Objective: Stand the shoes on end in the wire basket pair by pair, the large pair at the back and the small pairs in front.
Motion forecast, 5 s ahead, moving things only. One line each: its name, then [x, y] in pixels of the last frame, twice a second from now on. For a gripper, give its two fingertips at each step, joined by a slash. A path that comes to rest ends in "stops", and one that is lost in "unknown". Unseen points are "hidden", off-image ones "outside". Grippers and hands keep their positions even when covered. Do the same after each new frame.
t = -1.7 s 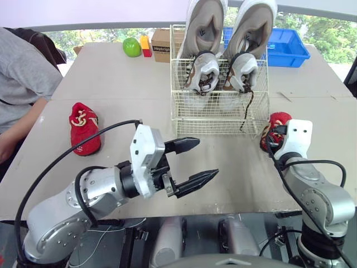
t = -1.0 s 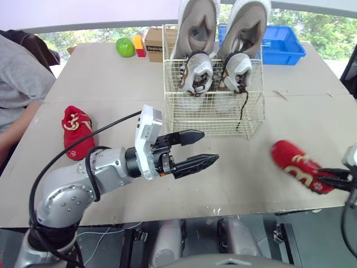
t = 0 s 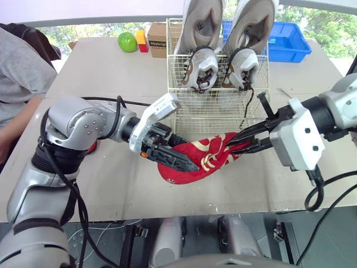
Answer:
small red shoe: [202, 159] [201, 159] [201, 164] [206, 128] [214, 75] [213, 73] [213, 71] [226, 71] [223, 71] [222, 76] [228, 67]
left gripper: [195, 145]/[199, 169] [204, 141]/[205, 160] [204, 143]/[206, 156] [200, 111]/[204, 117] [199, 64]/[203, 66] [197, 65]/[203, 69] [195, 65]/[204, 72] [187, 75]/[207, 89] [211, 81]/[216, 82] [209, 82]/[213, 84] [199, 83]/[209, 88]
right gripper: [226, 145]/[230, 152] [224, 148]/[229, 156] [222, 148]/[227, 159] [228, 122]/[225, 138] [238, 88]/[222, 105] [235, 81]/[224, 93] [232, 75]/[227, 80] [241, 61]/[237, 65] [239, 65]/[235, 69] [236, 70]/[231, 75] [243, 65]/[237, 70]

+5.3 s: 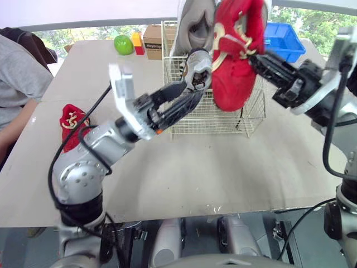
small red shoe: [237, 51] [239, 75] [242, 84] [246, 93] [249, 102] [250, 101] [251, 103] [250, 104] [250, 104] [252, 104] [256, 104]
small red shoe: [76, 132] [79, 131] [81, 130] [82, 130] [83, 130] [84, 129] [81, 130] [104, 109] [147, 72] [188, 64] [206, 74]
left gripper: [187, 83]/[204, 92] [178, 125]/[190, 140] [179, 130]/[190, 146] [179, 134]/[190, 153] [179, 139]/[191, 160] [93, 134]/[107, 135] [68, 132]/[76, 131] [98, 106]/[103, 108] [134, 70]/[142, 72] [168, 66]/[178, 68] [183, 79]/[195, 83]
right gripper: [255, 54]/[249, 58] [255, 75]/[250, 83] [258, 85]/[248, 96] [261, 96]/[246, 109] [264, 106]/[244, 122] [257, 117]/[245, 146] [227, 126]/[224, 170] [228, 126]/[223, 169] [239, 121]/[231, 156] [254, 117]/[242, 148] [270, 119]/[256, 149]

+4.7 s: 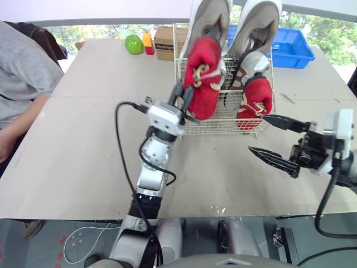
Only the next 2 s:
small red shoe: [204, 78] [208, 72] [203, 93] [196, 104] [192, 105]
left gripper: [180, 82]/[191, 86] [185, 77]/[197, 81] [185, 96]/[195, 101] [173, 106]/[194, 119] [168, 123]/[188, 138]
right gripper: [262, 117]/[248, 147] [276, 121]/[262, 150] [280, 120]/[264, 147] [280, 122]/[264, 148] [286, 134]/[271, 158]

